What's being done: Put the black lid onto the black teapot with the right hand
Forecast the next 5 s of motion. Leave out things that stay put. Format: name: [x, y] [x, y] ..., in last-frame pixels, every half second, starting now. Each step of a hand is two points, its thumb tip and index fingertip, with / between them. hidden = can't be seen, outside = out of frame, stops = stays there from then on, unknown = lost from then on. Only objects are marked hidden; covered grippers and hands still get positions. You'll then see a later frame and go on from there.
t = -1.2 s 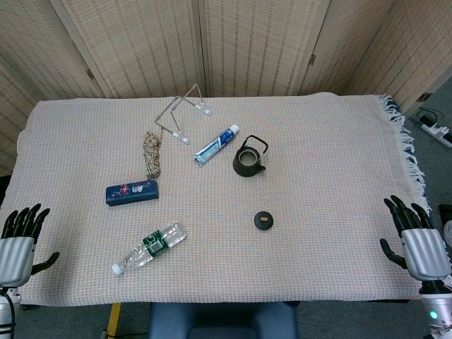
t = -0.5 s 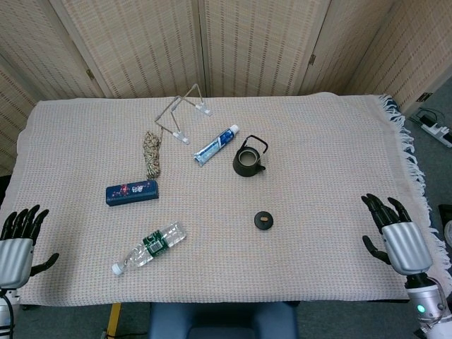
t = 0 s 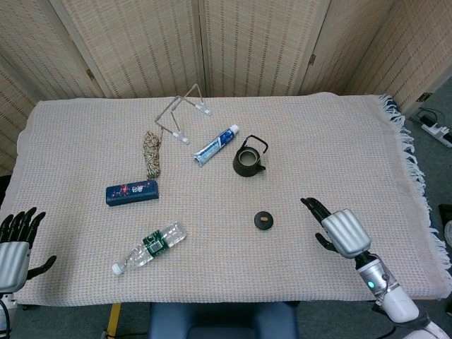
black round lid: [263, 220] [263, 220] [263, 220] [263, 220] [263, 220] [264, 221] [264, 215] [261, 182] [254, 162] [251, 157] [249, 156]
left robot hand: [55, 257]/[44, 213] [54, 258]/[43, 213] [52, 258]/[41, 214] [52, 259]/[41, 215] [52, 259]/[40, 215] [51, 259]/[39, 215] [51, 259]/[39, 215] [49, 260]/[38, 216] [48, 262]/[37, 218] stops
right robot hand: [317, 234]/[302, 200] [280, 236]/[259, 206] [270, 233]/[251, 209] [270, 232]/[253, 211] [269, 231]/[254, 212] [267, 230]/[253, 212] [267, 224]/[254, 206] [262, 191]/[251, 171] [257, 173]/[247, 151] [253, 169]/[245, 145] [252, 169]/[242, 145]

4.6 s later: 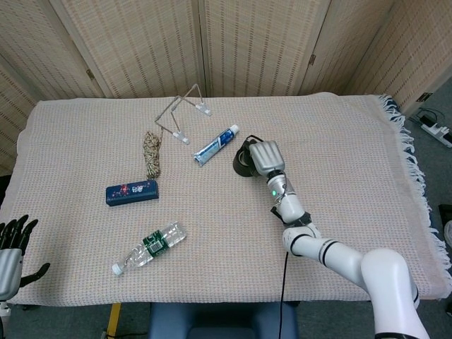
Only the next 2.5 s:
left robot hand: [49, 264]/[37, 220] [49, 265]/[38, 221] [51, 264]/[39, 220] [49, 265]/[37, 221] [53, 261]/[42, 218] [62, 257]/[53, 214]
right robot hand: [253, 168]/[244, 145] [252, 170]/[242, 145] [250, 177]/[248, 157] [252, 182]/[250, 163] [274, 183]/[266, 161] [336, 215]/[330, 187]

